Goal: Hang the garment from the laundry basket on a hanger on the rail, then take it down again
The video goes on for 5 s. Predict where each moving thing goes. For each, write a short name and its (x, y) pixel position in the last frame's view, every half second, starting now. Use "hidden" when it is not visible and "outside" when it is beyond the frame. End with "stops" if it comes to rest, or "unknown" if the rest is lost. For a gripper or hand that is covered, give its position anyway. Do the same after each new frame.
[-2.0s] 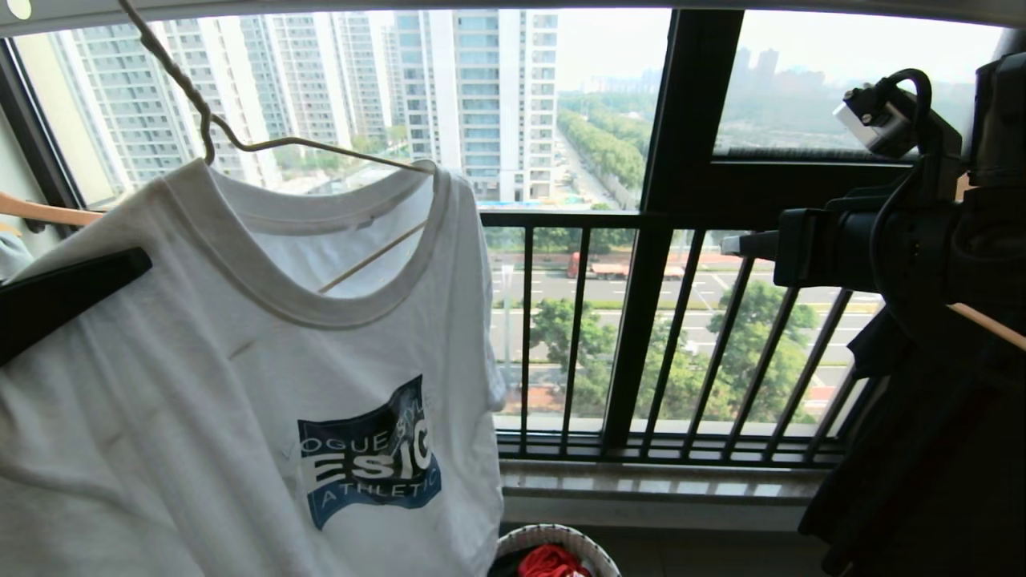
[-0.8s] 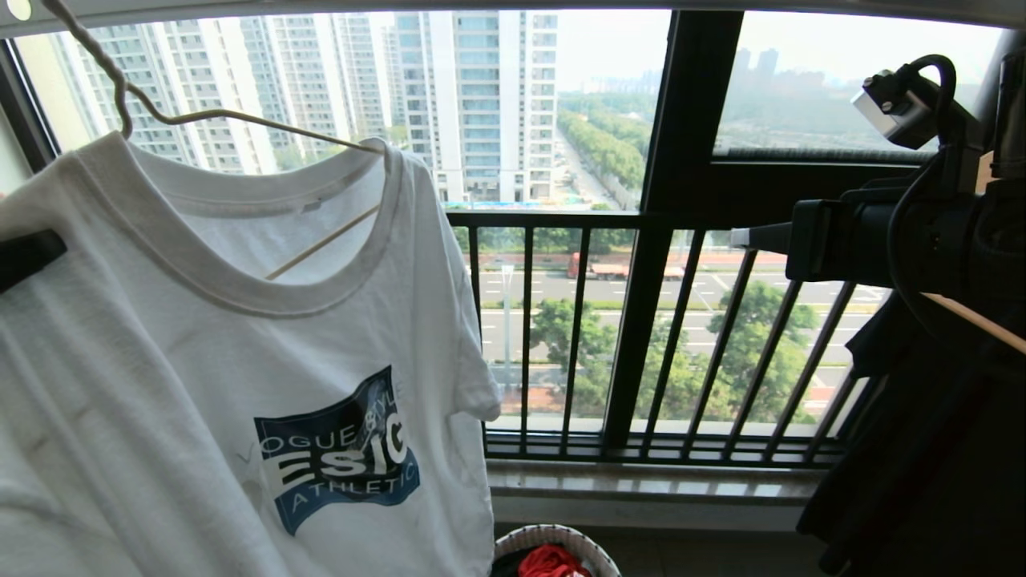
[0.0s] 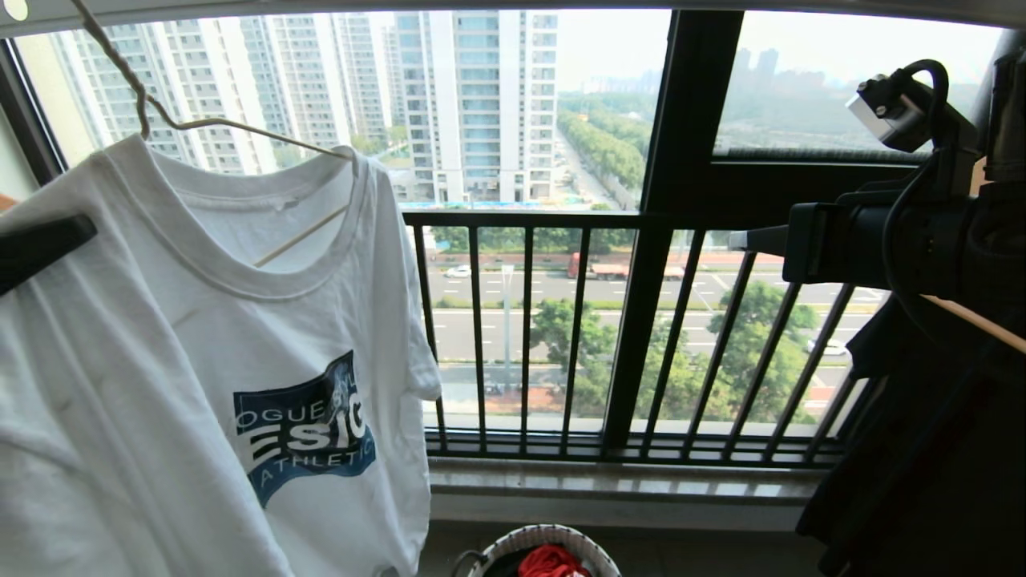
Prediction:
white T-shirt with blue print: (205, 372) (215, 369) (222, 367) (228, 366) (227, 376) (243, 384) (261, 387) (269, 391) (277, 396) (280, 403) (273, 413)
thin metal wire hanger: (151, 180) (193, 171) (210, 167) (219, 164) (229, 180) (241, 193) (252, 199) (266, 209) (281, 219) (287, 233) (279, 254)
robot's left gripper: (25, 239) (102, 199) (127, 196) (132, 182) (158, 202) (173, 216) (164, 216) (76, 228) outside outside outside
robot's right gripper: (761, 242) (761, 243) (760, 247) (757, 252) (756, 254) (755, 254) (755, 254) (756, 252) (754, 254) (757, 254) (755, 267)

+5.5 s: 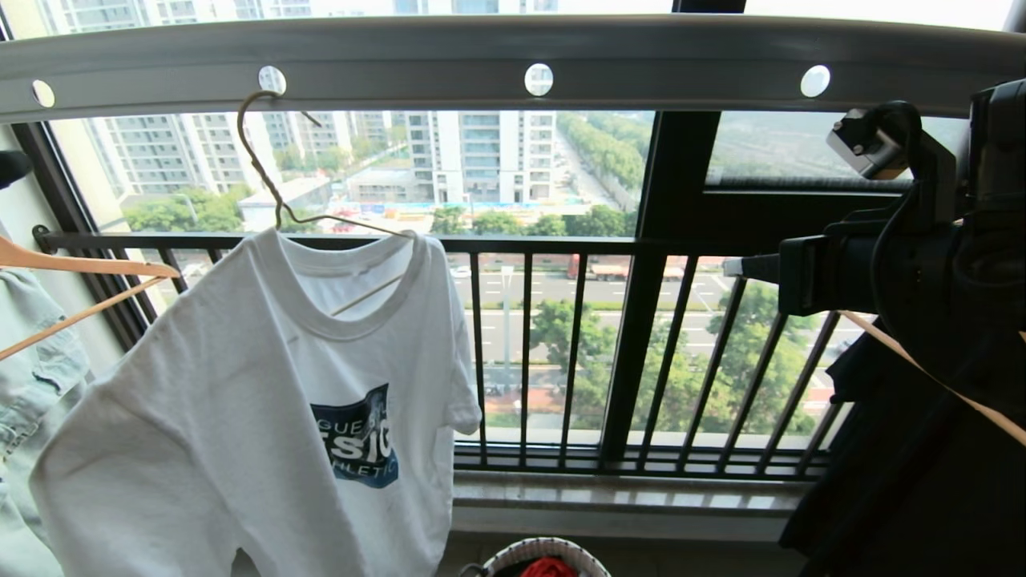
white T-shirt with blue print: (266, 423) (278, 423) (293, 423) (290, 423) (286, 422) (281, 423) (279, 424) (281, 423) (279, 421) (281, 422) (288, 423)
thin metal wire hanger: (271, 274) (278, 274) (293, 272) (290, 272) stops
robot's left gripper: outside (28, 191) (83, 178) (149, 214) (168, 228) (213, 194) (270, 198) (289, 197) (292, 198) (294, 201) (303, 207)
robot's right gripper: (756, 267) (752, 270) (739, 275) (728, 281) (720, 287) (717, 289) (712, 291) (706, 294) (685, 310) (636, 345) (549, 342)

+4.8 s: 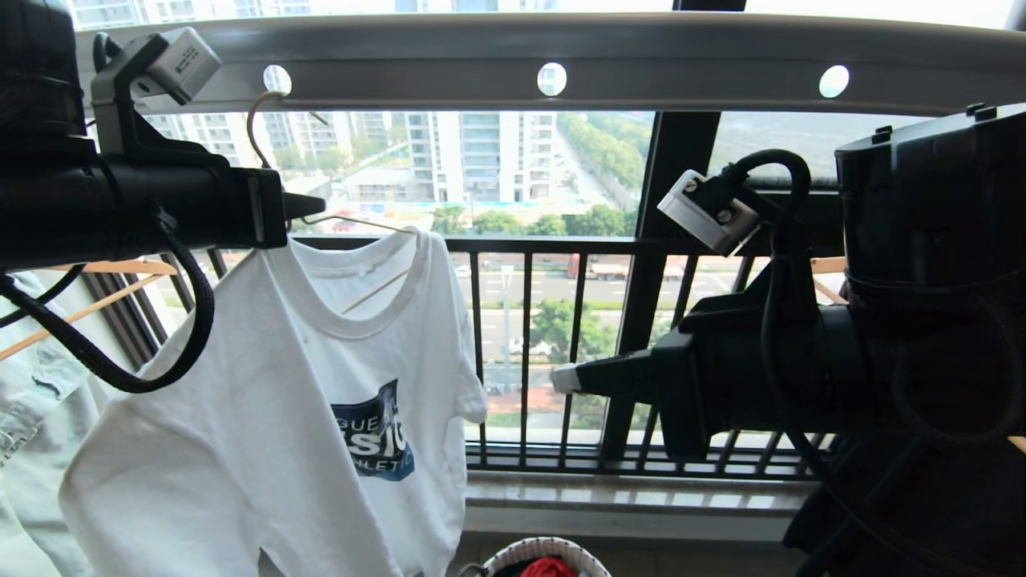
white T-shirt with blue print: (282, 423) (293, 423) (293, 423) (297, 424) (301, 425) stops
thin metal wire hanger: (279, 272) (289, 272) (290, 272) (292, 274) (295, 276) (302, 277) stops
robot's left gripper: (299, 205) (305, 209) (310, 211) (312, 220) (318, 223) (322, 221) stops
robot's right gripper: (593, 371) (502, 324) (452, 313) (406, 307) (366, 301) (339, 322) (318, 301) (318, 279) (346, 298) (343, 292) (323, 295)

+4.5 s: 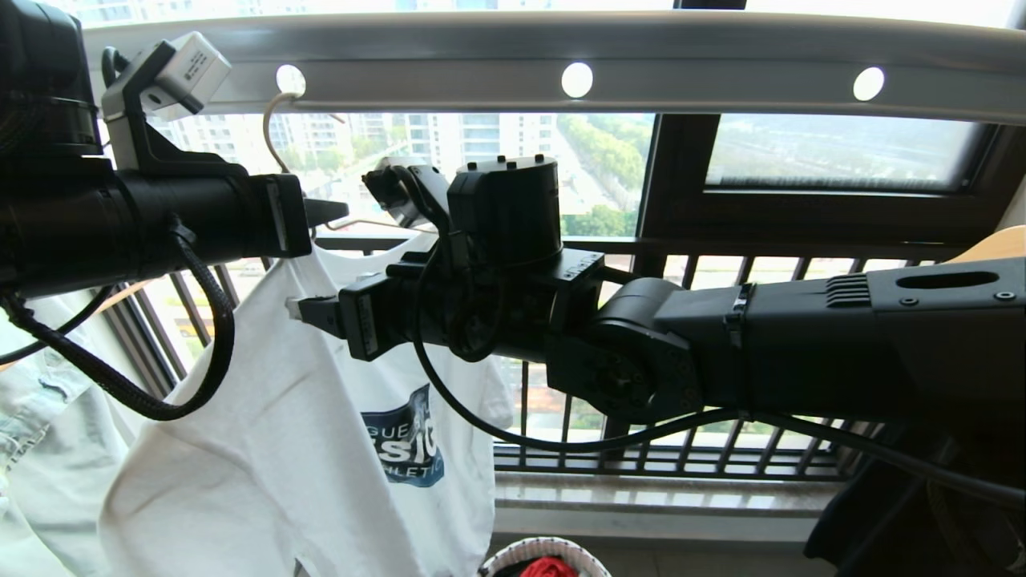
white T-shirt with blue print: (313, 426) (309, 426) (306, 426) (303, 425) (300, 425) (305, 425) (305, 423) (297, 422) (290, 420) stops
robot's right gripper: (344, 293) (325, 294) (286, 300) (250, 328) (286, 322) (318, 303) (311, 291) (303, 304) (285, 315) (269, 319) (238, 347)

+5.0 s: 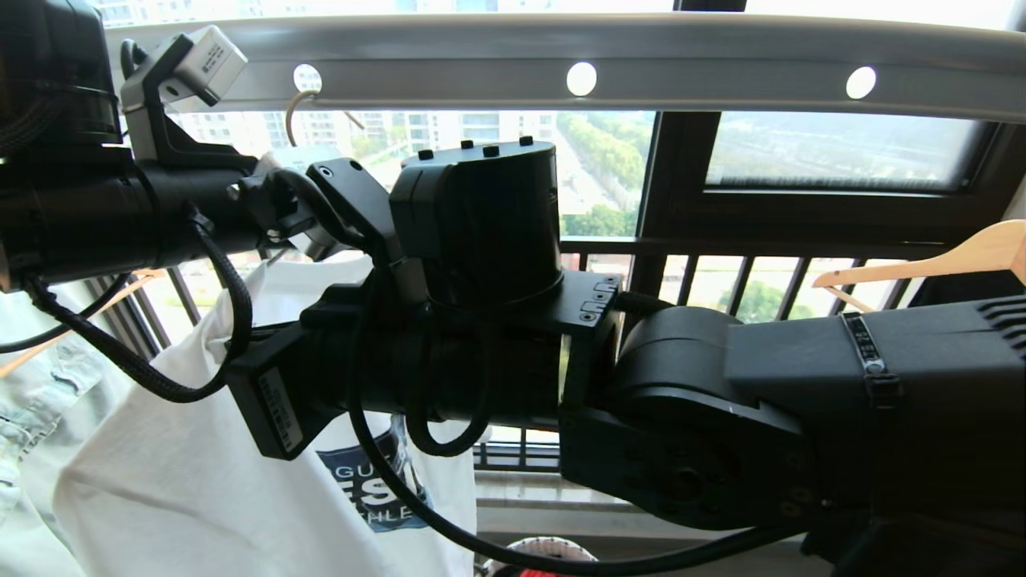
white T-shirt with blue print: (285, 425) (287, 426) (289, 428) (290, 430) (289, 430) (291, 432) (302, 436) (304, 434) (307, 432) (298, 429) (281, 427)
robot's left gripper: (330, 204) (331, 206) (330, 205) (330, 205) (330, 205) (329, 206) (327, 209) (329, 216) (330, 221) (327, 222) (299, 228)
robot's right gripper: (238, 347) (246, 354) (250, 359) (252, 359) (253, 365) (253, 366) (292, 360) (338, 335) (437, 310) (471, 297) (501, 308)

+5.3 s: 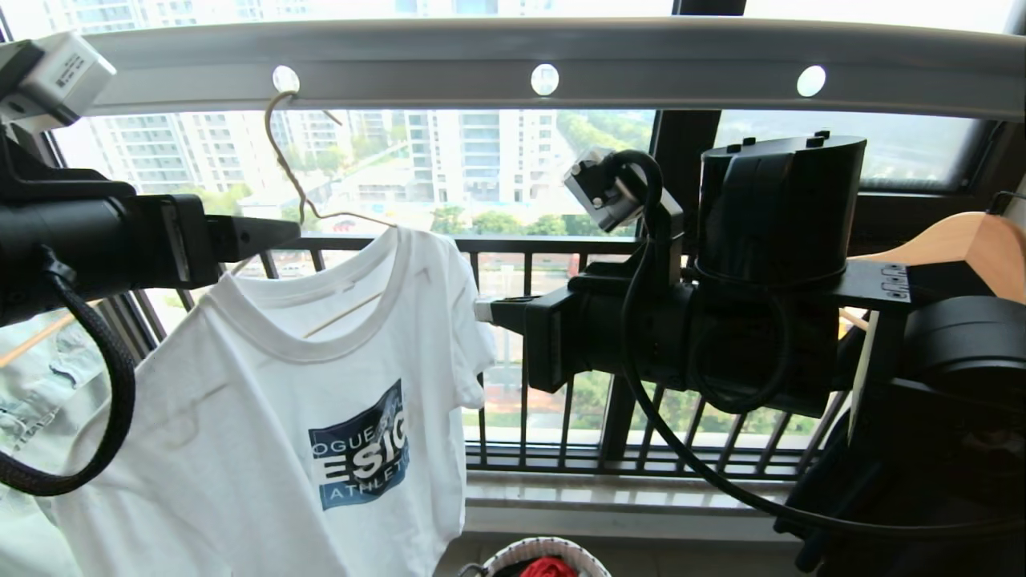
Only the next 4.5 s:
white T-shirt with blue print: (279, 425) (304, 416) (288, 425) (278, 433) (295, 432) (302, 427) (295, 421) (297, 417) (299, 426) (285, 433)
robot's left gripper: (223, 228) (123, 222) (20, 287) outside outside outside outside stops
robot's right gripper: (508, 307) (523, 306) (624, 305) (920, 262) outside outside outside outside stops

